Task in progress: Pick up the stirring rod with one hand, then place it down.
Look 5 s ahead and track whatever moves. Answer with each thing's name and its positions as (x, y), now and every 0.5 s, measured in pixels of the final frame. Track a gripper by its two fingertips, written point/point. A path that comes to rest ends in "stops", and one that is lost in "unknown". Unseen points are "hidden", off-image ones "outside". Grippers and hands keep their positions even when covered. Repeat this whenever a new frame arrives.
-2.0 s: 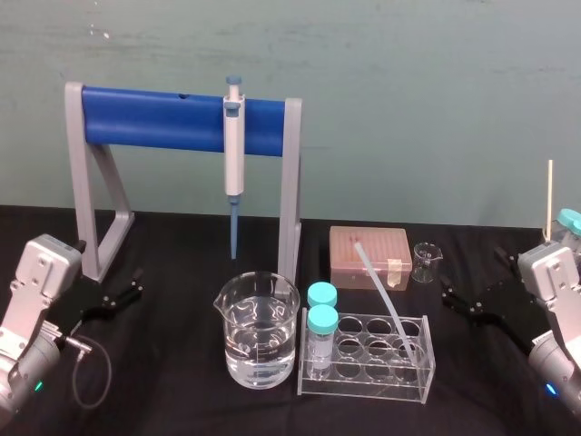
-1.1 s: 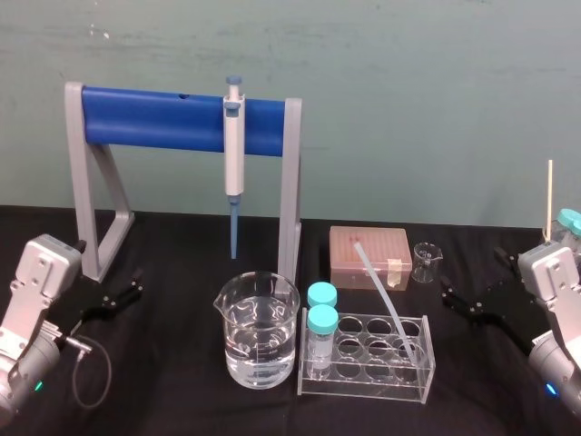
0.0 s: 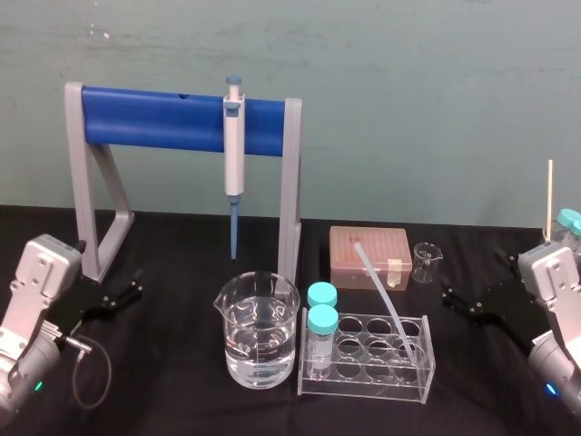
robot's right gripper: (443, 275)/(493, 250) (443, 275)/(493, 250) (434, 248)/(488, 217) (393, 247)/(446, 206) (361, 252)/(407, 212) (342, 256)/(382, 221) (340, 272)/(378, 239) (345, 273)/(383, 241) (346, 271)/(380, 242) (354, 264)/(372, 249) (364, 259)/(368, 256)

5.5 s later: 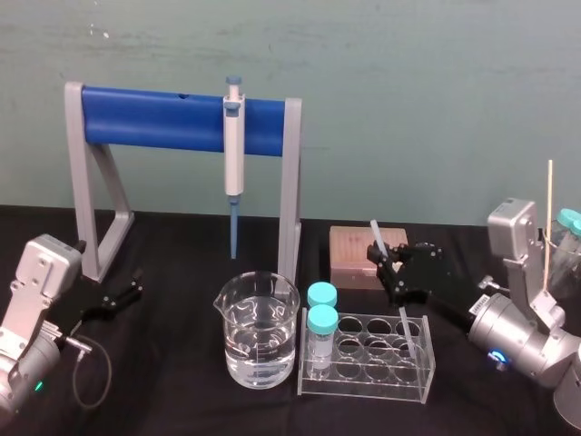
translucent white stirring rod: (396, 290) (401, 244) (412, 227) (426, 229) stops
robot's right gripper: (369, 247)/(372, 244) (378, 196)/(382, 193) (404, 178)/(408, 175) (418, 184)/(422, 181) stops

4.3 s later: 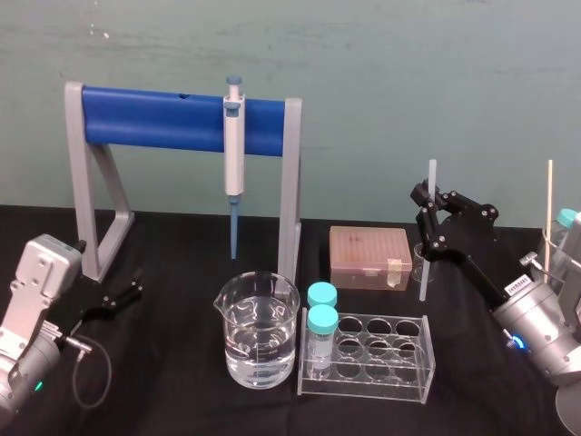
translucent white stirring rod: (428, 230) (428, 230) (428, 230) (422, 236) (414, 245) (401, 262) (396, 279) (394, 293) (394, 294) (391, 303) (391, 303)
robot's right gripper: (417, 185)/(421, 182) (417, 185)/(422, 182) (417, 185)/(422, 182) (414, 186)/(419, 183) (399, 201)/(404, 198) (384, 218)/(388, 215) (374, 240)/(378, 237) (370, 253)/(374, 250) (370, 253)/(374, 249) (359, 256)/(380, 240) (350, 263)/(389, 234)

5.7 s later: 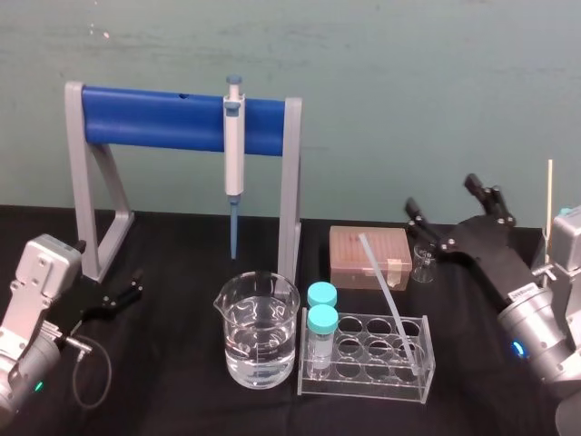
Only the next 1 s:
robot's right gripper: (412, 197)/(468, 177) (435, 246)/(490, 229) (431, 259)/(484, 241)

